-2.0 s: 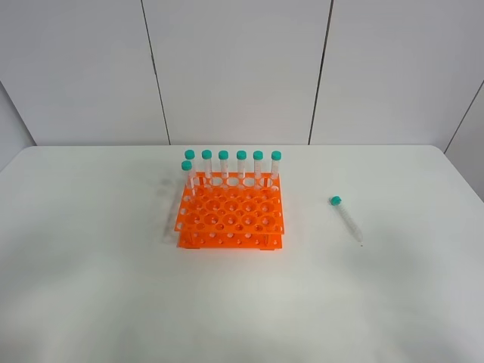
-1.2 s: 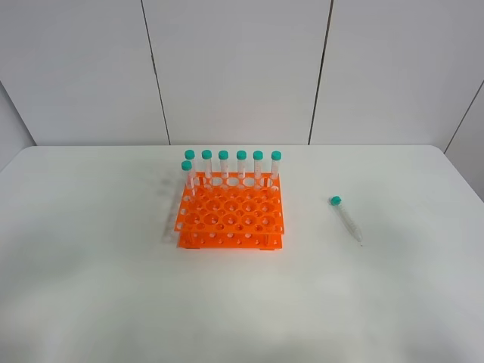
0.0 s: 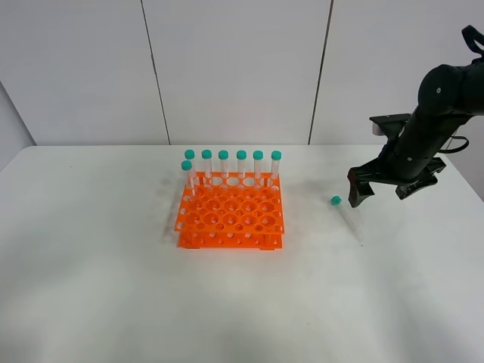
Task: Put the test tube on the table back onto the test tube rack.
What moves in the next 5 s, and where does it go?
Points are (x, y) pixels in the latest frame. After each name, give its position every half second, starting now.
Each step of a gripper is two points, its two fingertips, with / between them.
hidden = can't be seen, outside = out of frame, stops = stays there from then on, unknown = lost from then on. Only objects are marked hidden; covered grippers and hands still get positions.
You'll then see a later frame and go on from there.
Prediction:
clear test tube with green cap: (347, 219) (347, 219) (347, 219) (347, 219) (347, 219) (348, 219) (357, 167) (306, 150) (269, 162) (263, 165) (248, 164)
left gripper: outside outside outside outside outside outside outside outside outside (29, 132)/(2, 169) (149, 118)/(123, 152)
right gripper: (352, 206)/(401, 198) (341, 223)/(385, 217) (335, 223)/(379, 216) (332, 227)/(374, 220) (331, 232)/(373, 225) (347, 234)/(360, 230) (360, 186)/(367, 182) (315, 174)/(322, 167) (280, 186)/(288, 180) (273, 188)/(281, 181) (259, 188)/(267, 181)

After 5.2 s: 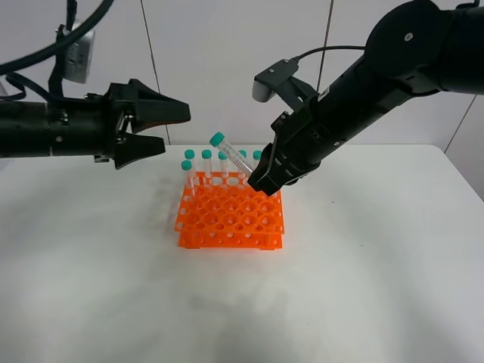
left gripper: (189, 113)/(164, 146) (231, 118)/(205, 147) (249, 119)/(225, 143) (242, 123)/(226, 141) (238, 129)/(229, 140) stops
right gripper: (255, 188)/(262, 181) (258, 188)/(266, 181) (261, 187)/(269, 180) (262, 184)/(270, 177) (275, 175)/(290, 169) (309, 154)/(341, 147) (343, 134)/(391, 126) (382, 147)/(433, 141) (431, 223)/(458, 219) (479, 298)/(482, 298) outside

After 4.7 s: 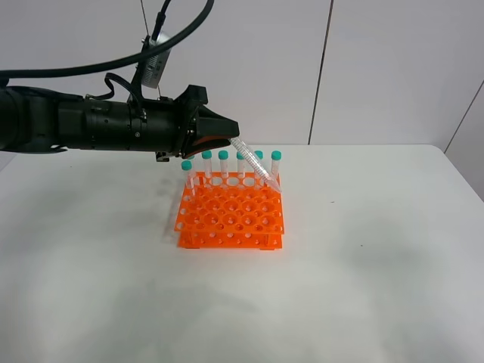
clear test tube with green cap: (252, 162) (250, 159) (233, 144) (189, 127) (210, 151) (221, 153) (211, 162) (210, 171) (207, 176) (206, 179) (206, 181)
left gripper: (238, 129)/(230, 140) (236, 127)/(228, 138) (222, 112)/(213, 123) (184, 96)/(178, 101) (220, 124)/(214, 117) (235, 128)/(226, 116) (222, 139)/(213, 126) (224, 150)/(214, 138) (222, 157)/(212, 144) (221, 160)/(211, 147) (221, 163)/(211, 150)

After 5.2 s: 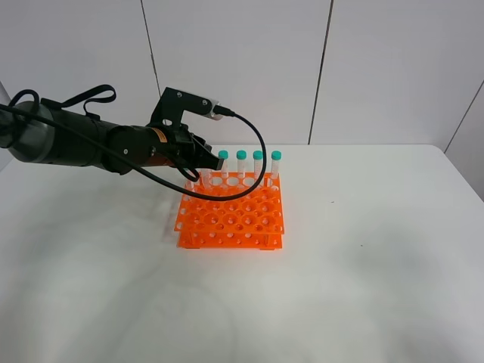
clear test tube with green cap: (206, 182) (207, 188) (207, 191) (208, 194) (208, 196) (208, 197) (207, 193) (205, 186) stops
left gripper: (221, 164)/(211, 151) (222, 171)/(212, 157) (223, 175)/(212, 162) (223, 180)/(213, 166) (224, 184)/(213, 169) (224, 186)/(214, 172) (219, 171)/(211, 157) (212, 145)/(206, 131) (133, 174)/(158, 161) (55, 203)/(102, 202) (16, 236)/(54, 234)

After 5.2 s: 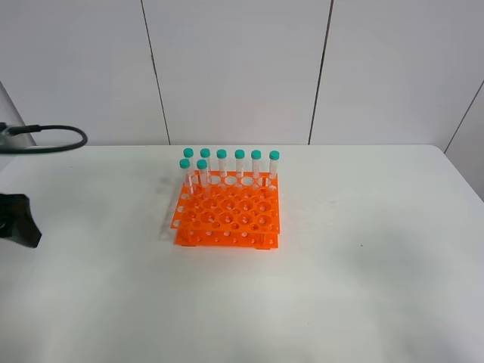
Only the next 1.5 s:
left gripper: (0, 250)/(36, 247) (0, 295)/(2, 284) outside outside

